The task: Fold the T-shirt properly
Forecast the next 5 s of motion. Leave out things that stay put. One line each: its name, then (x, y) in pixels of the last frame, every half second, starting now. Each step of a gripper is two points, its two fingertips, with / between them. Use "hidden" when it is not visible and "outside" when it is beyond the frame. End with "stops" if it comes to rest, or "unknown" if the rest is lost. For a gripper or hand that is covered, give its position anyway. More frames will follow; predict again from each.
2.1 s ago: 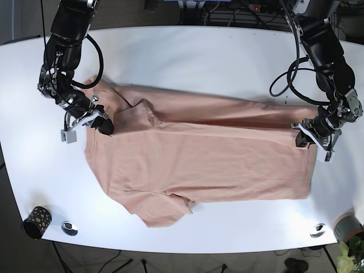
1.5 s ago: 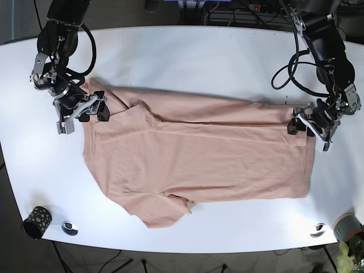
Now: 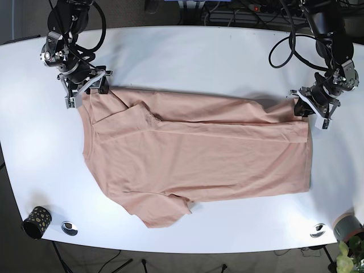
pink T-shirt: (192, 150) (192, 147) (193, 145) stops
robot's left gripper: (301, 115)/(298, 114) (311, 110)/(307, 109) (314, 109)/(311, 108) (315, 109)/(311, 108) (315, 109)/(312, 108) (315, 109)/(312, 108) (315, 109)/(311, 108) (316, 110)/(310, 108) (329, 117)/(313, 114) (334, 115)/(319, 114) (322, 115)/(308, 113)
robot's right gripper: (104, 92)/(93, 91) (92, 95)/(90, 95) (93, 94)/(78, 95) (75, 101)/(57, 101) (98, 92)/(80, 94) (92, 99)/(90, 99) (76, 109)/(76, 109) (78, 115)/(59, 115) (93, 90)/(73, 91) (94, 93)/(75, 92) (95, 93)/(76, 92)

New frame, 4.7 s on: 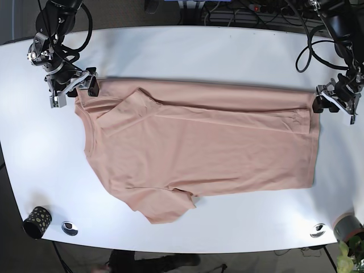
pink T-shirt: (193, 142) (193, 142) (192, 142) (193, 137) (199, 119) (202, 100) stops
robot's left gripper: (331, 113)/(317, 112) (322, 114)/(308, 112) (317, 108)/(313, 107) (317, 105)/(316, 105) (323, 83)/(322, 83) (330, 66)/(329, 66) (337, 74)/(324, 71) (343, 100)/(329, 97) (343, 124)/(329, 121) (339, 130)/(326, 128) (347, 141)/(334, 141)
robot's right gripper: (94, 93)/(75, 92) (95, 93)/(76, 92) (94, 93)/(76, 92) (86, 88)/(85, 88) (93, 66)/(92, 66) (94, 45)/(93, 45) (104, 50)/(81, 53) (102, 82)/(79, 85) (103, 116)/(82, 117) (107, 151)/(88, 151) (127, 152)/(109, 153)

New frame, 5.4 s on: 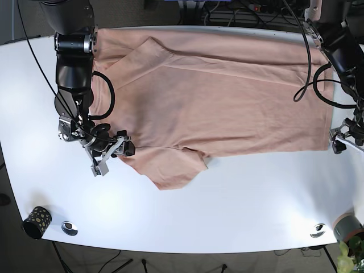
pink T-shirt: (201, 98) (202, 98) (202, 98) (201, 98) (201, 96) (203, 89) (203, 76) (200, 69) stops
robot's left gripper: (359, 150)/(340, 155) (342, 140)/(323, 145) (322, 146)/(315, 146) (316, 147)/(315, 147) (328, 143)/(327, 143) (334, 134)/(333, 133) (338, 113)/(337, 112) (337, 95)/(336, 94) (338, 86)/(328, 83) (337, 96)/(320, 91) (322, 85)/(305, 79)
robot's right gripper: (131, 152)/(119, 153) (128, 150)/(124, 150) (128, 150)/(124, 150) (127, 152)/(124, 152) (119, 151)/(118, 152) (107, 139)/(106, 140) (110, 108)/(109, 108) (105, 85)/(103, 86) (112, 74)/(91, 81) (136, 99)/(112, 107) (145, 111)/(123, 117)

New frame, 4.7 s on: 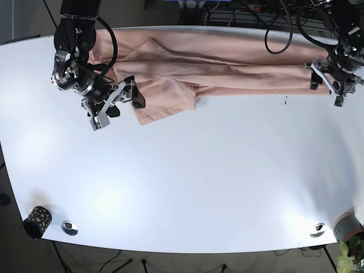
pink T-shirt: (199, 68) (199, 68) (200, 68) (201, 68) (201, 67) (202, 70) (202, 70) (202, 70) (203, 74) (205, 90) (200, 104)
robot's left gripper: (329, 94)/(312, 89) (320, 84)/(304, 78) (321, 85)/(305, 80) (322, 87)/(306, 82) (323, 87)/(307, 82) (324, 90)/(308, 86) (324, 92)/(308, 88) (322, 102)/(306, 97) (321, 89)/(305, 85) (319, 98)/(304, 95) (335, 99)/(320, 98)
robot's right gripper: (140, 109)/(117, 115) (153, 113)/(132, 118) (159, 113)/(153, 115) (153, 111)/(153, 112) (148, 81)/(147, 81) (126, 73)/(126, 73) (120, 66)/(117, 67) (151, 64)/(131, 73) (148, 62)/(128, 71) (145, 98)/(126, 106) (138, 109)/(120, 116)

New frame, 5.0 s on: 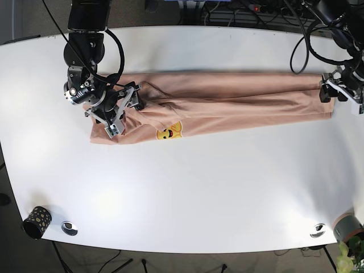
pink T-shirt: (200, 104) (200, 104) (199, 104) (193, 105) (184, 106) (180, 106) stops
robot's left gripper: (335, 99)/(320, 98) (333, 94)/(317, 98) (325, 97)/(318, 98) (316, 109)/(313, 109) (257, 116)/(254, 114) (243, 113)/(235, 107) (226, 119)/(211, 108) (228, 126)/(210, 111) (285, 115)/(266, 108) (271, 101)/(268, 100) (272, 105)/(269, 104)
robot's right gripper: (138, 109)/(120, 116) (139, 107)/(121, 114) (139, 107)/(120, 114) (143, 107)/(124, 114) (143, 107)/(124, 114) (143, 107)/(124, 114) (143, 107)/(124, 114) (142, 119)/(122, 125) (103, 127)/(87, 125) (85, 122)/(73, 117) (110, 113)/(96, 110)

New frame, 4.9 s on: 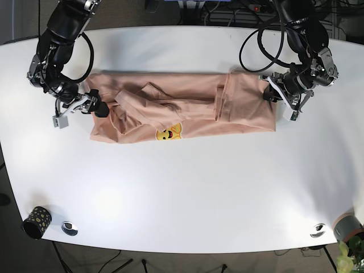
pink T-shirt: (179, 106) (177, 108) (175, 109) (174, 111) (174, 113) (175, 116) (174, 116) (176, 118) (177, 115) stops
robot's left gripper: (271, 101)/(268, 100) (275, 117)/(272, 116) (270, 109)/(267, 108) (239, 110)/(237, 109) (214, 109)/(211, 108) (211, 109)/(209, 109) (211, 109)/(208, 108) (211, 110)/(209, 109) (239, 119)/(236, 118) (280, 123)/(277, 122) (267, 128)/(264, 126)
robot's right gripper: (104, 114)/(92, 110) (128, 114)/(114, 113) (117, 117)/(116, 117) (102, 123)/(101, 124) (137, 123)/(135, 124) (166, 131)/(165, 132) (187, 122)/(174, 130) (200, 117)/(175, 139) (183, 107)/(157, 126) (203, 93)/(195, 99) (216, 91)/(210, 98)

